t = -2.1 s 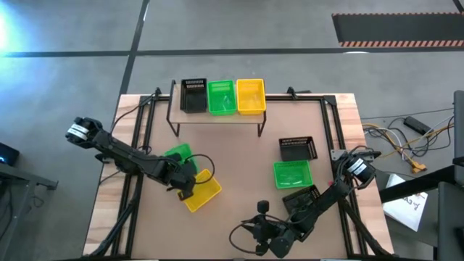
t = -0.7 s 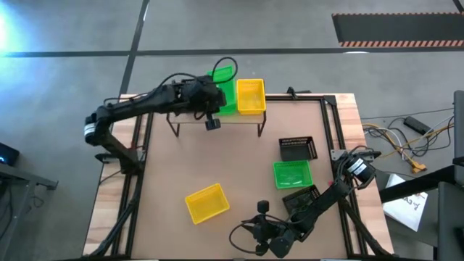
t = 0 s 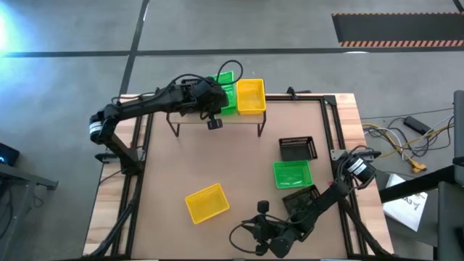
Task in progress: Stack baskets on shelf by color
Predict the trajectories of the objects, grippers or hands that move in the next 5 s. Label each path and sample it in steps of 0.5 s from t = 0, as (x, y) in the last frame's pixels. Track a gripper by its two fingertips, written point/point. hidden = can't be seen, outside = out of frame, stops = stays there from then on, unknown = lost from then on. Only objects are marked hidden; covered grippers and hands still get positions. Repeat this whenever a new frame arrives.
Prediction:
black plastic basket: (304, 203) (304, 203) (304, 203) (304, 203) (304, 203) (304, 203) (304, 203) (298, 208) (284, 219) (258, 210) (247, 196)
robot's left gripper: (221, 101)/(221, 103) (218, 95)/(220, 101) (215, 120)/(216, 127) (208, 173)/(208, 180) (208, 187)/(209, 194) (210, 188)/(211, 195) (212, 190)/(213, 196) (212, 190)/(213, 196) (214, 191)/(214, 198) (228, 216)/(226, 223) (238, 213)/(236, 220)
robot's right gripper: (242, 225)/(242, 222) (242, 225)/(242, 222) (253, 222)/(254, 219) (278, 238)/(279, 235) (289, 216)/(290, 214) (293, 222)/(296, 218) (290, 222)/(294, 216) (292, 225)/(293, 221) (284, 240)/(285, 238) (257, 234)/(257, 233) (252, 216)/(250, 212)

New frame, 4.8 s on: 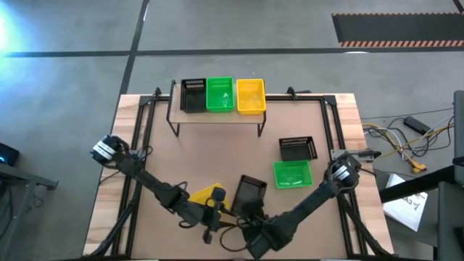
black plastic basket: (249, 196) (245, 196) (244, 190) (243, 188) (241, 186) (240, 182) (225, 162) (200, 117) (192, 86) (191, 85) (193, 93)
robot's left gripper: (236, 217)/(235, 224) (239, 213)/(236, 224) (247, 211)/(245, 219) (251, 211)/(250, 216) (246, 198)/(247, 207) (246, 202)/(246, 202) (228, 184)/(228, 184) (197, 126)/(197, 126) (194, 97)/(194, 97) stops
robot's right gripper: (252, 219)/(251, 217) (256, 220)/(255, 213) (277, 241)/(278, 236) stops

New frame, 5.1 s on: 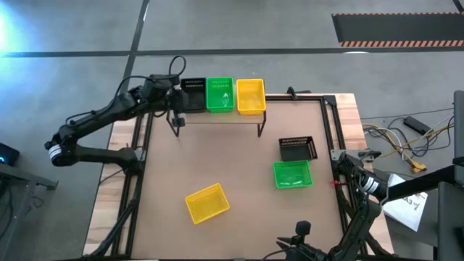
yellow plastic basket: (207, 203) (207, 203) (207, 203) (207, 203) (207, 203) (207, 203) (210, 199) (247, 166) (252, 78) (250, 86) (249, 91)
robot's left gripper: (192, 97)/(193, 100) (193, 104)/(194, 109) (195, 154)/(194, 156) (187, 195)/(187, 196) (185, 221)/(185, 222) (192, 227)/(189, 232) (200, 211)/(199, 212) (237, 192)/(237, 192) (250, 94)/(250, 95) (247, 98)/(247, 98) (247, 103)/(247, 103)
robot's right gripper: (278, 241)/(278, 239) (278, 241)/(278, 238) (276, 232)/(276, 230) (272, 206)/(274, 203) (260, 211)/(262, 204) (276, 209)/(280, 202) (277, 212)/(280, 207) (277, 213)/(280, 208) stops

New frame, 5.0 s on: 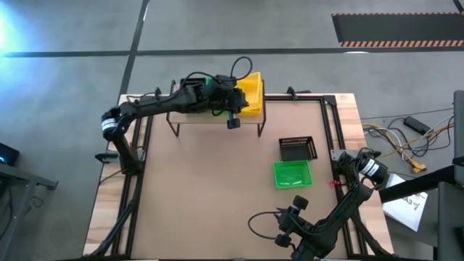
robot's left gripper: (247, 103)/(247, 103) (244, 96)/(245, 102) (248, 99)/(249, 103) (244, 100)/(244, 101) (244, 100)/(245, 105) (244, 102)/(244, 102) (242, 98)/(242, 99) (242, 102)/(242, 104) (238, 101)/(239, 106) (243, 103)/(243, 106) (235, 126)/(235, 129)
robot's right gripper: (275, 214)/(277, 210) (275, 214)/(276, 211) (274, 214)/(276, 210) (275, 215)/(276, 211) (275, 214)/(276, 211) (275, 214)/(276, 211) (275, 215)/(276, 211) (275, 214)/(276, 211) (277, 217)/(279, 214) (279, 219)/(280, 217) (284, 207)/(286, 206)

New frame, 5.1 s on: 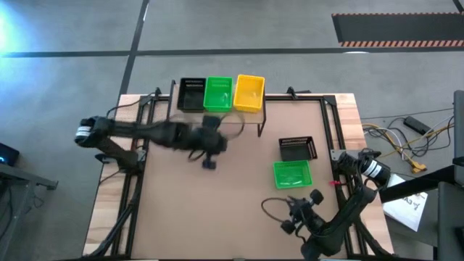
black plastic basket: (298, 149) (298, 149) (298, 149) (288, 153) (262, 163) (232, 172) (220, 175) (217, 176) (208, 166) (196, 140) (194, 112)
robot's left gripper: (228, 138)/(228, 141) (206, 185)/(206, 187) (203, 192)/(203, 194) (202, 192)/(202, 195) (205, 193)/(205, 196) (214, 190)/(213, 198) (215, 187)/(215, 195) (215, 194)/(215, 194) (206, 191)/(206, 191) (189, 145)/(189, 145) (183, 110)/(183, 110)
robot's right gripper: (286, 200)/(288, 199) (280, 181)/(286, 176) (275, 153)/(284, 148) (282, 155)/(287, 152) (257, 169)/(257, 169) (229, 189)/(229, 189) (219, 192)/(219, 192) (215, 193)/(215, 188) (226, 205)/(228, 198) (235, 217)/(236, 211) (234, 214)/(236, 209)

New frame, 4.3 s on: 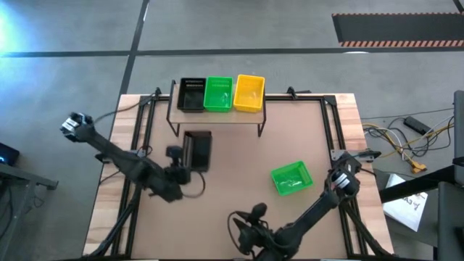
black plastic basket: (197, 151) (195, 123) (192, 96) (191, 83) (189, 85) (188, 90) stops
robot's left gripper: (194, 170)/(194, 170) (183, 111)/(183, 111) (185, 111)/(185, 111) (188, 95)/(188, 95) (183, 103)/(183, 103) (180, 106)/(180, 106) (181, 101)/(181, 105) (178, 96)/(179, 104) (185, 99)/(186, 103) stops
robot's right gripper: (234, 216)/(236, 211) (234, 214)/(236, 209) (234, 214)/(236, 209) (234, 214)/(236, 209) (234, 214)/(236, 209) (234, 213)/(235, 209) (234, 212)/(235, 208) (239, 209)/(241, 205) (245, 211)/(246, 208) stops

